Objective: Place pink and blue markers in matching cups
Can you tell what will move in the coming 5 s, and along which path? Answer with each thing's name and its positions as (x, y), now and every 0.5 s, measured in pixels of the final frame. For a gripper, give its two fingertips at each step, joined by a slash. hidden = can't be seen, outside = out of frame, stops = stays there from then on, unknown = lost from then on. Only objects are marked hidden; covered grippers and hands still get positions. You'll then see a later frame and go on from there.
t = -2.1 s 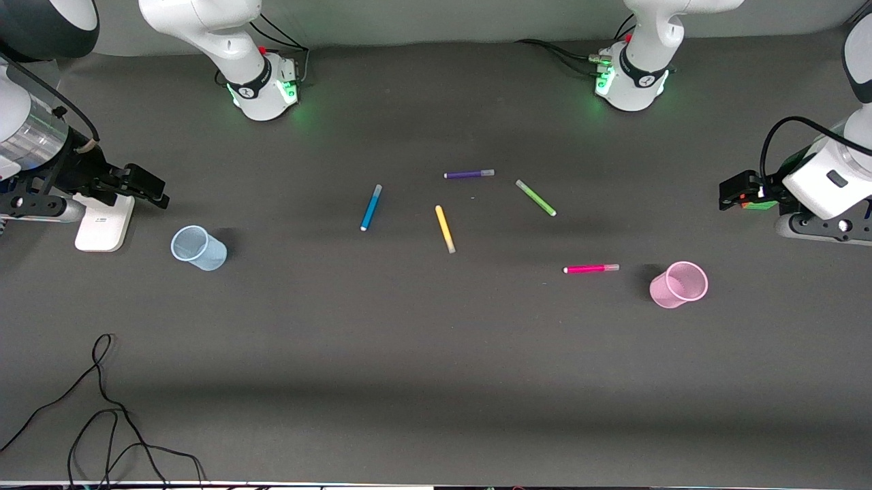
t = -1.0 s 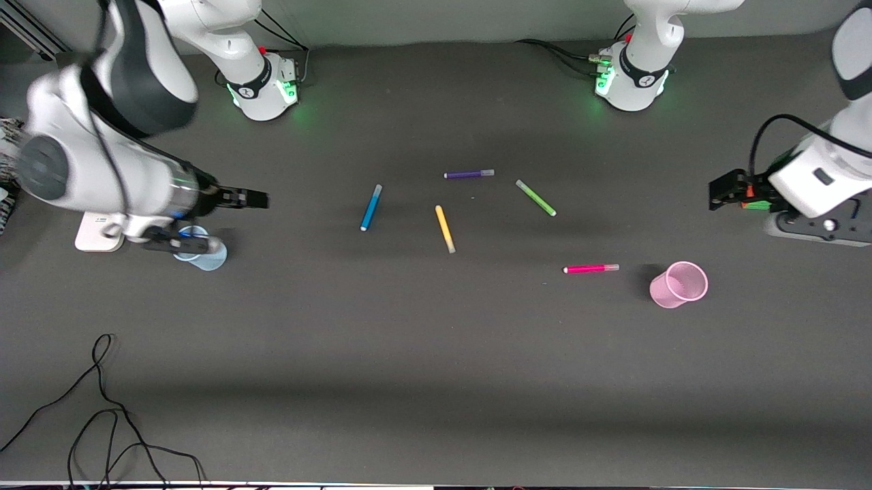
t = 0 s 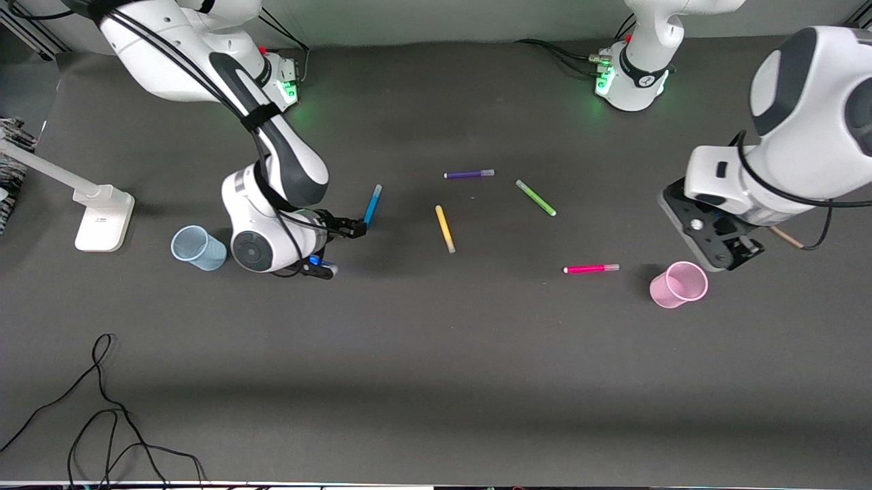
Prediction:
blue marker: (371, 208) (371, 208) (371, 208) (371, 208) (372, 208) (328, 207) (226, 232) (180, 251) (180, 249) (186, 250) (192, 250)
robot's left gripper: (673, 212)/(705, 256) (672, 216)/(692, 265) (677, 226)/(689, 276) (674, 241)/(681, 289) (645, 281)/(652, 325) (636, 269)/(639, 306) (622, 254)/(624, 287) (616, 252)/(618, 283) (611, 256)/(614, 282) (612, 266)/(613, 274) (612, 267)/(613, 273)
robot's right gripper: (327, 213)/(361, 222) (342, 215)/(373, 225) (347, 217)/(374, 226) (358, 219)/(372, 224) (362, 221)/(368, 223) (318, 220)/(324, 222) (203, 249)/(211, 250) (165, 260)/(172, 260) (168, 256)/(175, 255) (170, 259)/(178, 259) (158, 257)/(190, 255)

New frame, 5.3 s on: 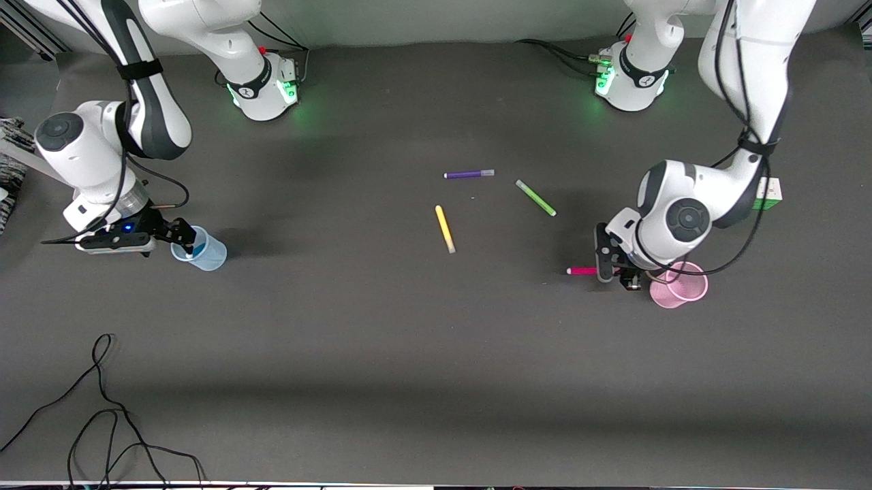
pink marker: (594, 271) (654, 275) (720, 275) (708, 280) (696, 286) (689, 287) hidden hidden (687, 286) stops
robot's left gripper: (617, 267)/(618, 274) (681, 263)/(684, 270) (749, 256)/(754, 263) (766, 260)/(771, 267) (728, 268)/(733, 274) (728, 263)/(732, 270) (718, 258)/(723, 264) (718, 253)/(741, 279) (720, 226)/(761, 258) (718, 205)/(774, 220) (726, 205)/(785, 211)
robot's right gripper: (148, 254)/(188, 252) (131, 249)/(172, 247) (108, 231)/(158, 225) (74, 175)/(126, 169) (80, 174)/(135, 165) (92, 186)/(144, 179) (97, 192)/(149, 186) stops

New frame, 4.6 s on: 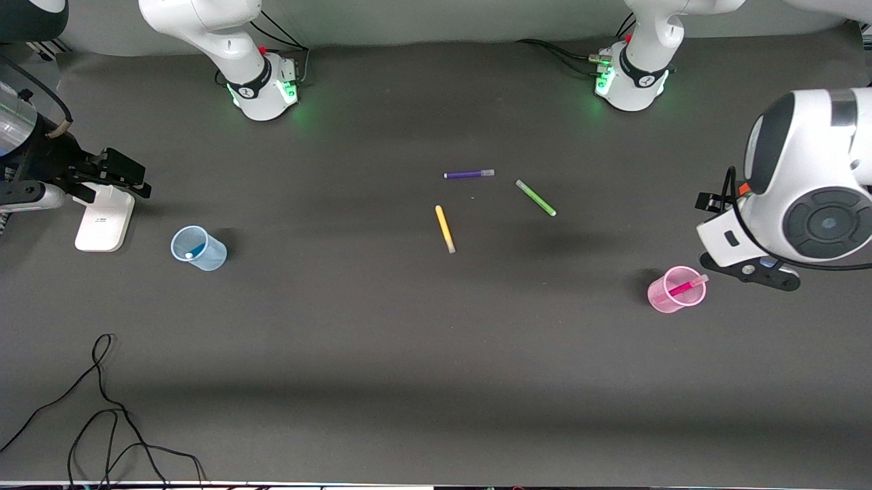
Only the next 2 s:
robot's left gripper: (716, 204)/(773, 217) (732, 206)/(791, 212) (736, 215)/(796, 217) (741, 204)/(801, 205) (734, 196)/(793, 199)

